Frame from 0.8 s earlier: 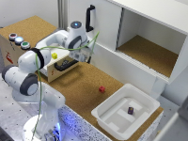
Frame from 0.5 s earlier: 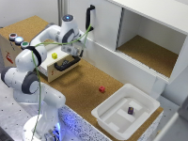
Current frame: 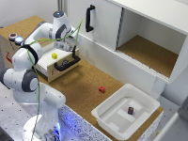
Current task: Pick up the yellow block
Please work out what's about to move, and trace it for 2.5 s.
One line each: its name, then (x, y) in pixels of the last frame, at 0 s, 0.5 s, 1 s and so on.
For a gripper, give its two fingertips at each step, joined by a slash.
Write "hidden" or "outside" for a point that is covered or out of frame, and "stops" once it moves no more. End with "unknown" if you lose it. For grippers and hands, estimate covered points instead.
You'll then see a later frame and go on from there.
gripper: (76, 45)/(66, 42) (76, 44)/(66, 41) (73, 38)/(62, 39) (64, 37)/(54, 40) (58, 43)/(49, 46) (59, 47)/(50, 51)

